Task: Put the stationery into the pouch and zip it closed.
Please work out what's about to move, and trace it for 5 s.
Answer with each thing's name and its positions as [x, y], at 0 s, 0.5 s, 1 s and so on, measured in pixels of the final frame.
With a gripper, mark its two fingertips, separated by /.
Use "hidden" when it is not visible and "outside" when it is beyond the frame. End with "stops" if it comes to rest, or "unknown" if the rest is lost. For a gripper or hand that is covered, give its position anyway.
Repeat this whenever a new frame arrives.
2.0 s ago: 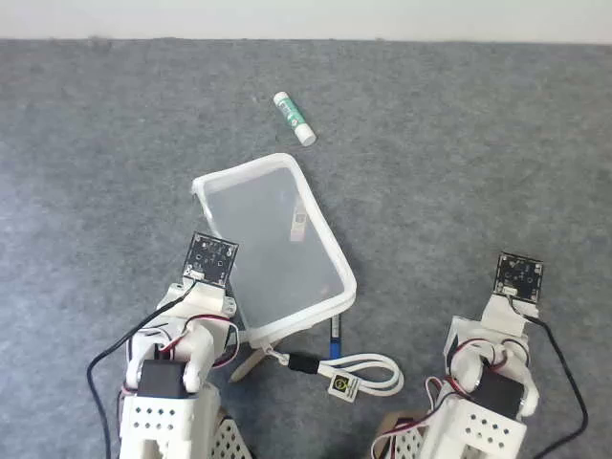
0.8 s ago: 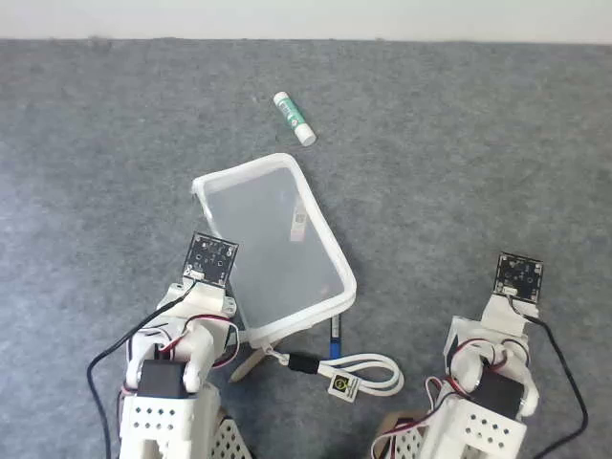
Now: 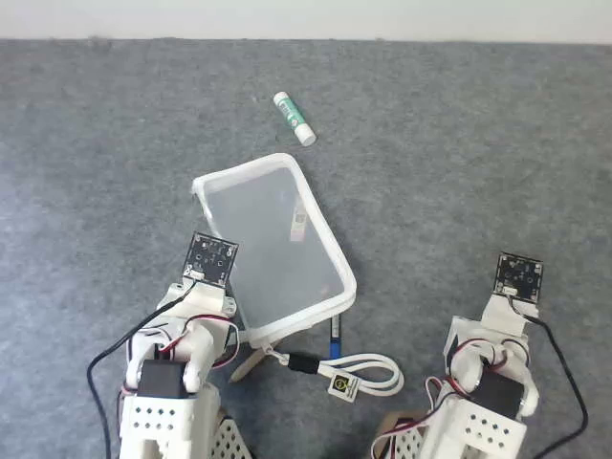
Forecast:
left gripper: [210, 296]/[220, 298] [210, 296]/[220, 298] [186, 296]/[195, 297] [161, 296]/[171, 296] [161, 296]/[171, 297] [163, 296]/[172, 297] [163, 296]/[172, 297] [162, 296]/[172, 297] [161, 297]/[170, 298] stops
right gripper: [481, 320]/[491, 322] [481, 320]/[491, 322] [480, 316]/[489, 318] [478, 312]/[488, 314] [476, 293]/[486, 293] [448, 272]/[457, 269] [401, 274]/[410, 266] [337, 314]/[345, 303] [296, 363]/[305, 345] [301, 375]/[313, 350] [309, 378]/[320, 352]

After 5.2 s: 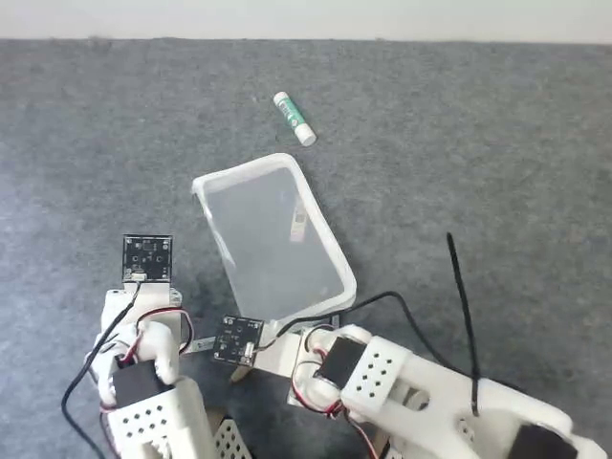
white mesh zipper pouch: [274, 247] [275, 242] [276, 236] [276, 234] [276, 234] [274, 229] [268, 215] [265, 203] [265, 197] [267, 193] [269, 190]
left gripper: [158, 298]/[167, 298] [158, 298]/[167, 298] [158, 298]/[167, 298] [158, 298]/[167, 298] [158, 298]/[167, 298] [158, 298]/[167, 298] [158, 298]/[167, 298] [153, 287]/[165, 286] [141, 257]/[170, 252] [136, 238]/[189, 229] [185, 236]/[239, 239]
right gripper: [313, 379]/[323, 353] [317, 368]/[330, 344] [321, 358]/[337, 335] [321, 354]/[334, 336] [321, 350]/[329, 340] [315, 338]/[321, 330] [299, 311]/[306, 304] [286, 286]/[292, 278] [278, 271]/[285, 264] [281, 262]/[287, 255] [283, 257]/[290, 249]

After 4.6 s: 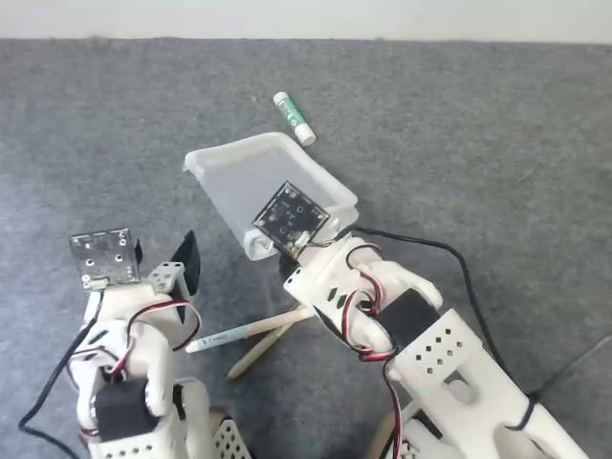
white mesh zipper pouch: [269, 191] [270, 190] [270, 190] [259, 191] [247, 191] [240, 190] [232, 189] [228, 190] [227, 192] [227, 193] [230, 198]
left gripper: [138, 238]/[192, 229] [197, 235]/[251, 241] [209, 232]/[262, 241] [196, 234]/[230, 239] [182, 236]/[197, 238] [177, 236]/[185, 237] [168, 236]/[175, 237] [160, 237]/[168, 238] [158, 238]/[166, 238] [155, 238]/[164, 238] [160, 240]/[168, 240]
right gripper: [283, 258]/[290, 251] [283, 256]/[290, 249] [285, 258]/[292, 251] [289, 256]/[296, 249] [293, 254]/[300, 247] [304, 248]/[311, 241] [319, 240]/[327, 233] [329, 237]/[337, 230] [336, 237]/[344, 230] [343, 236]/[351, 230] [335, 243]/[344, 235]

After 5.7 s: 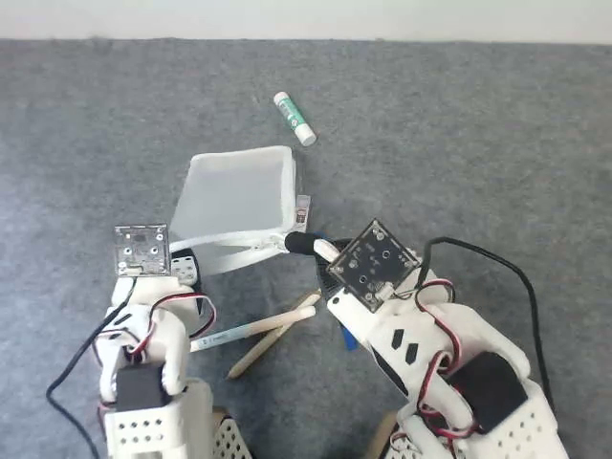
white mesh zipper pouch: [235, 208] [224, 219] [194, 222] [188, 221] [186, 221] stops
blue-capped marker: [334, 292] [334, 292] [334, 292] [334, 292] [334, 292] [334, 292] [334, 292] [335, 297] [336, 303] [338, 304] [338, 297]
left gripper: [169, 243]/[177, 243] [157, 249]/[164, 249] [128, 256]/[137, 254] [122, 257]/[131, 254] [121, 257]/[130, 254] [121, 257]/[130, 254] [121, 257]/[130, 254] [121, 257]/[130, 254] [121, 257]/[130, 254] [119, 256]/[128, 253] [114, 249]/[123, 247]
right gripper: [319, 256]/[329, 244] [318, 260]/[370, 213] [346, 243]/[404, 198] [329, 236]/[380, 207] [313, 238]/[355, 218] [306, 244]/[341, 226] [306, 259]/[337, 241] [309, 264]/[331, 250] [312, 266]/[323, 258] [313, 256]/[323, 251] [319, 242]/[330, 238]

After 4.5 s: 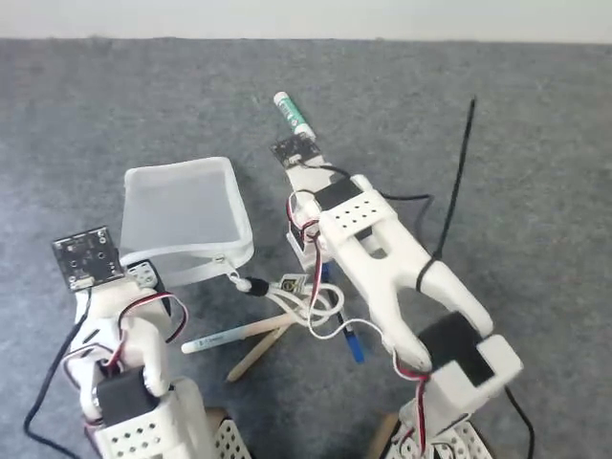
white mesh zipper pouch: [185, 221] [183, 221] [189, 204] [213, 191] [219, 176] [209, 172] [211, 179] [218, 191] [217, 199] [213, 200] [210, 201]
blue-capped marker: [338, 304] [338, 297] [343, 284] [346, 276] [349, 271] [349, 268] [350, 263] [349, 262] [344, 260] [330, 255] [316, 251]
pastel blue and peach pen: [247, 331] [247, 331] [240, 338] [232, 345] [235, 342] [239, 337] stops
left gripper: [119, 256]/[128, 253] [114, 249]/[123, 247] [112, 224]/[123, 224] [130, 209]/[140, 212] [134, 196]/[144, 199] [126, 193]/[137, 195] [128, 192]/[138, 194] [136, 187]/[146, 188] [136, 190]/[147, 190] stops
right gripper: [313, 256]/[323, 251] [319, 242]/[330, 238] [331, 225]/[343, 222] [336, 219]/[347, 216] [338, 215]/[350, 212] [339, 211]/[351, 208] [339, 204]/[352, 201] [339, 204]/[352, 201] [333, 201]/[347, 197] [316, 194]/[333, 188] [299, 187]/[320, 179]

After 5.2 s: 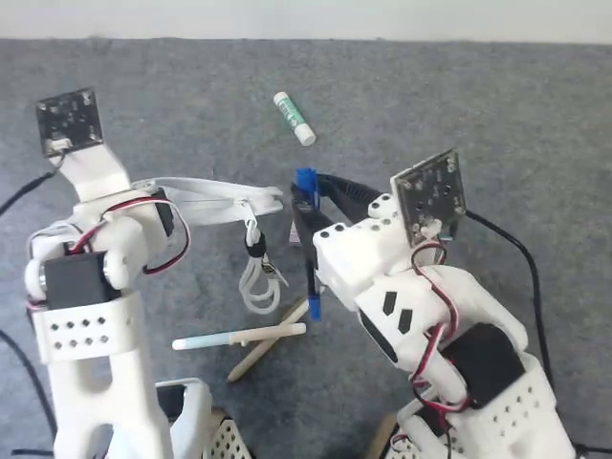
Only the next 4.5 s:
white mesh zipper pouch: [208, 201] [208, 199] [208, 198] [208, 199] [208, 198] [208, 197] [208, 198] [208, 198] [198, 196] [168, 195]
blue-capped marker: [311, 249] [264, 239] [249, 196] [217, 176] [209, 169] [213, 179] [219, 197] [227, 211] [218, 207] hidden
left gripper: [140, 194]/[150, 191] [140, 192]/[150, 189] [140, 191]/[150, 188] [140, 191]/[150, 188] [140, 190]/[150, 187] [140, 189]/[151, 186] [142, 189]/[152, 186] [142, 190]/[153, 187] [132, 194]/[142, 190] [102, 200]/[112, 195]
right gripper: [293, 185]/[315, 175] [233, 194]/[257, 175] [219, 163]/[245, 141] [187, 144]/[210, 124] [179, 138]/[201, 120] [187, 156]/[208, 136] [200, 187]/[220, 164] [212, 212]/[232, 184] [243, 197]/[271, 170] [284, 172]/[314, 152]

